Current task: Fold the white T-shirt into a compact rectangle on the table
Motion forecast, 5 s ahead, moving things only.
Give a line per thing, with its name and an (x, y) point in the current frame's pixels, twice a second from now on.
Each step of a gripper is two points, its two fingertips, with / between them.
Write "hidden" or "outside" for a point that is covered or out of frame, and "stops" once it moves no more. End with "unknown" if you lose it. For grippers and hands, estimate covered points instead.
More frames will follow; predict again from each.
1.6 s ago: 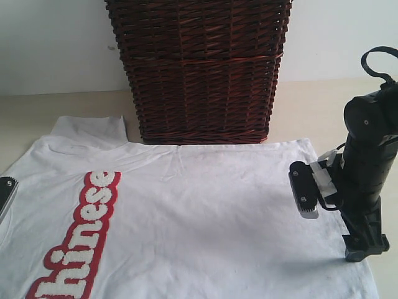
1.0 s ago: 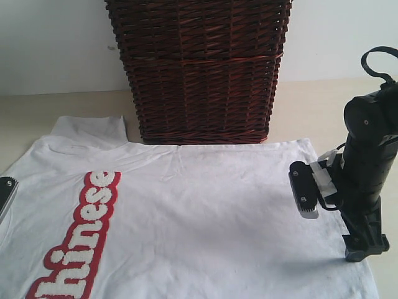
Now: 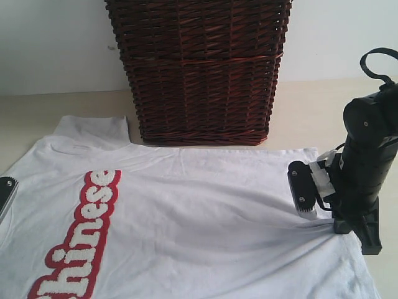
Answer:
white T-shirt with red lettering: (177, 222) (177, 222) (177, 222) (177, 222) (177, 222) (172, 225) (174, 192) (184, 173) (189, 234) (173, 230) (166, 225)
robot's right gripper: (341, 233)/(340, 229) (341, 233)/(339, 229) (340, 233)/(339, 229) (340, 233)/(339, 229) (340, 233)/(338, 229) (338, 197)/(337, 193) outside outside outside (315, 153)/(319, 143) (334, 124)/(335, 124)

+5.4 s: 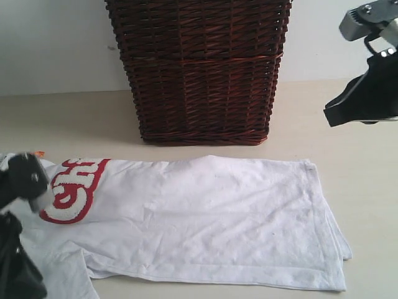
white T-shirt with red lettering: (165, 224) (165, 224) (167, 225) (170, 224) (179, 221) stops
robot's left gripper: (39, 274)/(43, 286) outside outside (24, 278)/(24, 284) (93, 174)/(88, 205) (59, 172)/(68, 196) (108, 186)/(122, 203) (101, 177)/(119, 194) outside outside outside/(3, 196)
robot's right gripper: (328, 112)/(328, 112) (336, 114)/(336, 114) (337, 106)/(337, 105) (338, 100)/(338, 100) (325, 118)/(325, 118) (325, 118)/(325, 118) (324, 118)/(324, 118) (325, 116)/(325, 116) (316, 94)/(324, 92) outside outside

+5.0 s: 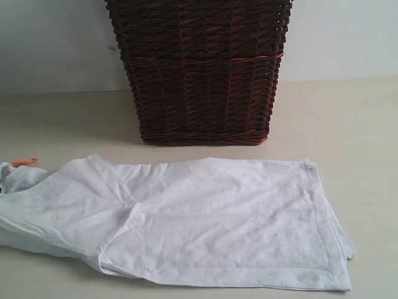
white T-shirt with red lettering: (179, 221) (180, 221) (185, 222) (189, 224) (194, 226) (188, 223) (184, 222) (193, 223) (213, 215) (224, 214) (224, 214)
robot's left gripper: outside/(3, 196) (4, 211)/(7, 209) outside (223, 185)/(259, 202) (219, 234)/(237, 248) (236, 235)/(266, 269) (235, 228)/(247, 242) (246, 225)/(249, 228) (285, 178)/(291, 184) (268, 178)/(270, 180) (207, 95)/(208, 96)

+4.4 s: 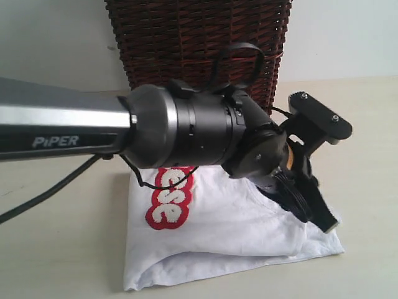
robot's left gripper: (291, 179)/(308, 196) (229, 92)/(229, 93) (42, 182)/(42, 182) outside outside outside outside outside outside stops

